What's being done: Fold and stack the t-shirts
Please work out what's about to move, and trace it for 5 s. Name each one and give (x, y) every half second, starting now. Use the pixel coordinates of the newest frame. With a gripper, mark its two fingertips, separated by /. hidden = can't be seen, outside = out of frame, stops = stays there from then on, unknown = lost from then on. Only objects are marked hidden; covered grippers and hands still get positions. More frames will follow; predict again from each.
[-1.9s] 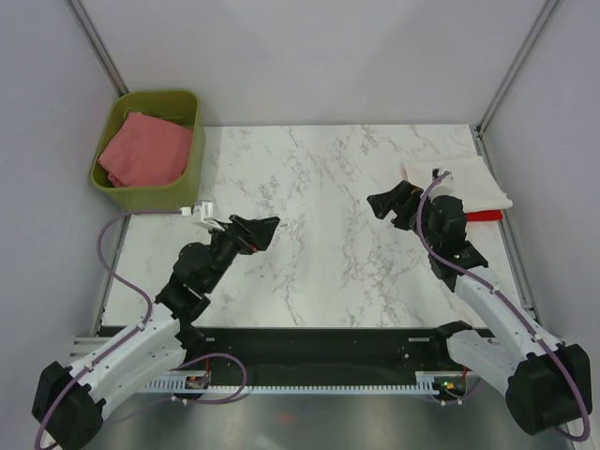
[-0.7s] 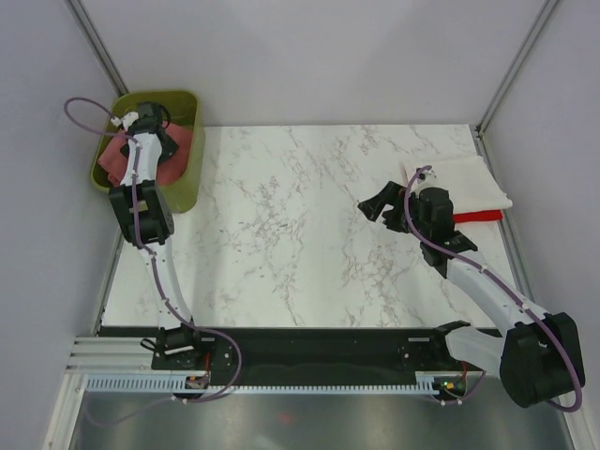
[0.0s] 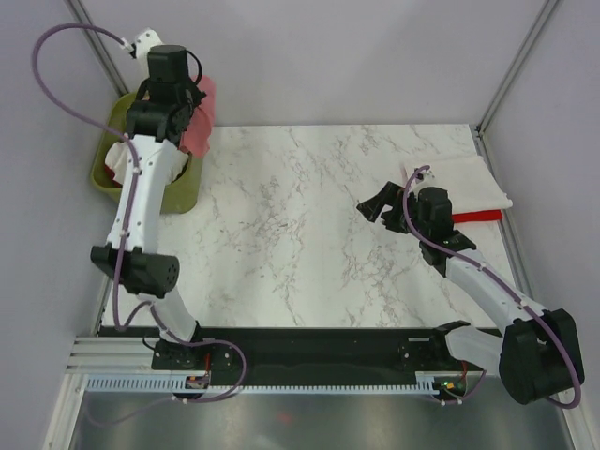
salmon-pink t-shirt: (184, 120) (212, 146) (285, 186) (270, 168) (278, 186) (282, 193) (282, 193) (283, 188) (312, 184) (309, 213) (302, 228)
robot's left gripper: (185, 93)/(185, 93) (198, 81)/(198, 81) (288, 143)/(288, 143) (232, 110)/(265, 96) (257, 191)/(289, 186) (261, 213)/(281, 208) (265, 211)/(266, 210) (276, 195)/(276, 195) (261, 127)/(271, 122) (260, 214)/(290, 205) (264, 230)/(290, 222)
robot's right gripper: (359, 207)/(380, 214) (361, 204)/(384, 212) (363, 205)/(385, 212) (362, 205)/(385, 213) (350, 214)/(370, 219) (336, 219)/(354, 221) (337, 217)/(356, 219) (342, 215)/(362, 217) (353, 204)/(374, 207) (354, 205)/(377, 208) (311, 230)/(332, 225)

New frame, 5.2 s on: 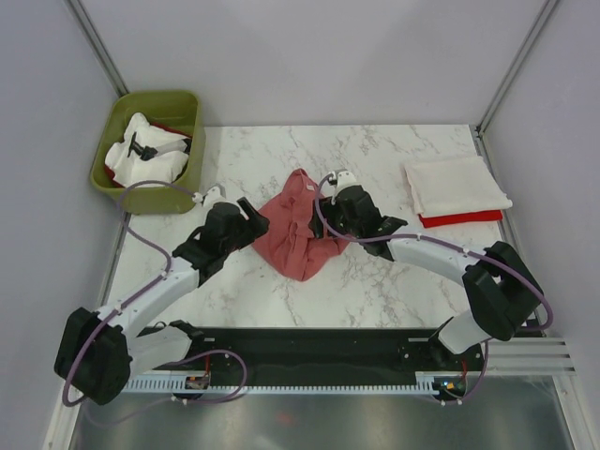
salmon-pink t-shirt: (302, 228) (302, 227) (304, 226) (314, 225) (327, 224) (321, 232) (323, 238) stops
robot's left gripper: (248, 232)/(268, 220) (248, 237)/(264, 221) (253, 238)/(270, 225) (297, 230)/(321, 230) (262, 224)/(262, 224) (201, 234)/(221, 213) (234, 223)/(259, 211) (259, 230)/(283, 224) (265, 230)/(288, 226) (283, 226)/(305, 226) (302, 225)/(318, 226)
robot's right gripper: (309, 225)/(331, 219) (280, 229)/(298, 218) (337, 210)/(337, 210) (376, 204)/(376, 204) (410, 205)/(410, 205) (421, 209)/(427, 214) (362, 200)/(376, 203) (333, 231)/(342, 231) (344, 204)/(344, 204) stops

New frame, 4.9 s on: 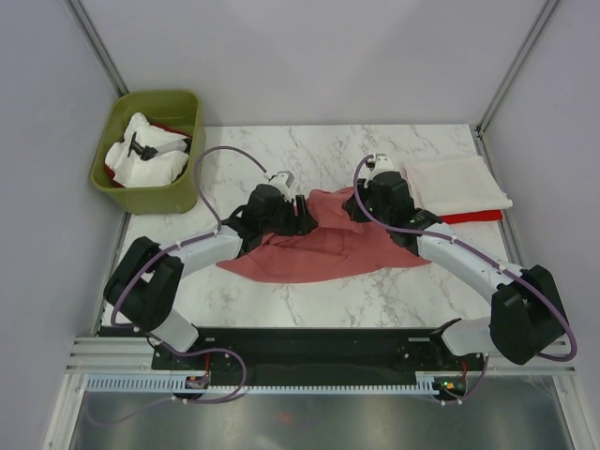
robot's left gripper: (300, 224)/(317, 225) (318, 222)/(322, 223) (315, 212)/(315, 212) (302, 210)/(302, 210) (314, 226)/(314, 226) (299, 220)/(303, 221) (252, 213)/(278, 210) (240, 225)/(262, 215) (230, 228)/(248, 214) stops
robot's right gripper: (345, 206)/(345, 206) (345, 208)/(345, 208) (337, 210)/(357, 209) (341, 209)/(360, 208) (342, 206)/(362, 205) (335, 211)/(352, 209) (315, 233)/(329, 229) (275, 254)/(293, 242) (265, 255)/(286, 243) (271, 246)/(294, 239) (291, 235)/(308, 232)

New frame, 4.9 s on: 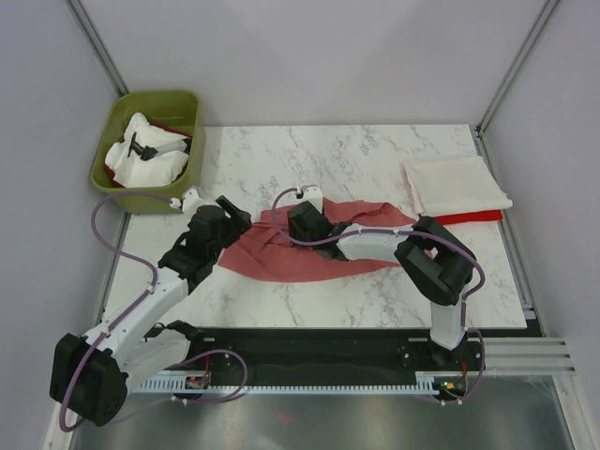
salmon-pink t-shirt: (322, 240) (322, 240) (322, 240) (322, 240) (324, 240) (332, 236) (338, 233) (340, 230) (346, 223) (354, 221) (360, 239)
robot's left gripper: (230, 228)/(247, 214) (231, 229)/(249, 215) (232, 229)/(249, 215) (232, 229)/(250, 215) (246, 226)/(264, 217) (285, 215)/(307, 219) (300, 214)/(319, 224) (306, 211)/(318, 217) (296, 206)/(309, 210) (255, 212)/(283, 208) (274, 213)/(298, 213)
robot's right gripper: (293, 235)/(309, 232) (280, 235)/(296, 230) (286, 238)/(299, 233) (294, 235)/(294, 235) (315, 210)/(315, 210) (357, 165)/(357, 165) (361, 149)/(361, 149) (365, 145)/(365, 145) (373, 125)/(373, 125) (435, 125)/(435, 125) (414, 159)/(414, 159)

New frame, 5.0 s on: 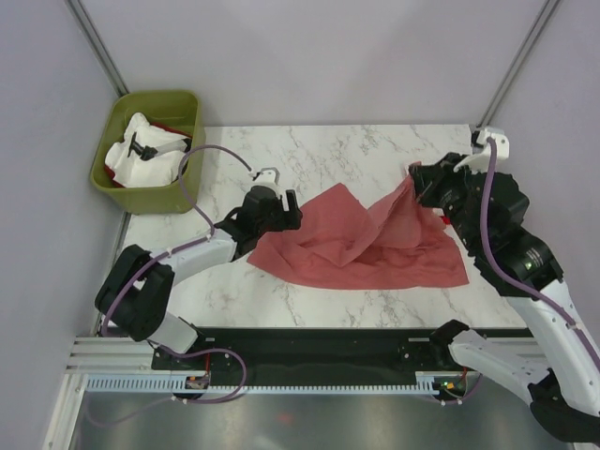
salmon-pink t-shirt: (360, 241) (350, 245) (349, 244) (350, 244) (350, 244) (350, 244) (349, 244) (343, 241) (342, 205) (363, 229) (347, 247)
robot's left gripper: (276, 214)/(301, 214) (293, 221)/(317, 222) (279, 217)/(303, 216) (284, 207)/(309, 207) (309, 180)/(331, 182) (315, 180)/(333, 182) (330, 185)/(330, 185) (304, 187)/(304, 187) (225, 161)/(225, 161) (128, 170)/(128, 170) (133, 128)/(133, 128)
robot's right gripper: (413, 166)/(413, 166) (456, 247)/(456, 247) (429, 222)/(429, 222) (422, 195)/(422, 195) (423, 197)/(423, 197) (425, 197)/(425, 197) (424, 197)/(424, 197) (407, 199)/(407, 199) (418, 131)/(418, 131) outside outside

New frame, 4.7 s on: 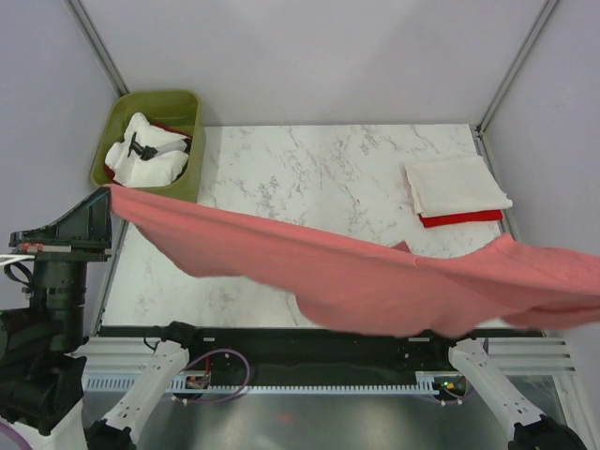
salmon-pink t-shirt: (375, 275) (322, 222) (301, 145) (316, 107) (315, 175) (317, 195) (313, 200) (312, 198) (312, 193) stops
robot's left gripper: (105, 182)/(105, 182) (185, 93)/(185, 93) (155, 35)/(155, 35) (216, 107)/(216, 107) (220, 189)/(220, 189) (203, 228)/(203, 228) (205, 239)/(205, 239) (205, 239)/(205, 239) (199, 229)/(199, 229) (200, 227)/(200, 227) (202, 221)/(202, 221)
robot's right gripper: outside (452, 73)/(452, 73) outside (406, 96)/(406, 96) (415, 164)/(415, 164) (412, 224)/(412, 224) (415, 222)/(415, 222) (391, 192)/(391, 192) (390, 167)/(390, 167) (395, 157)/(395, 157) (392, 151)/(392, 151)

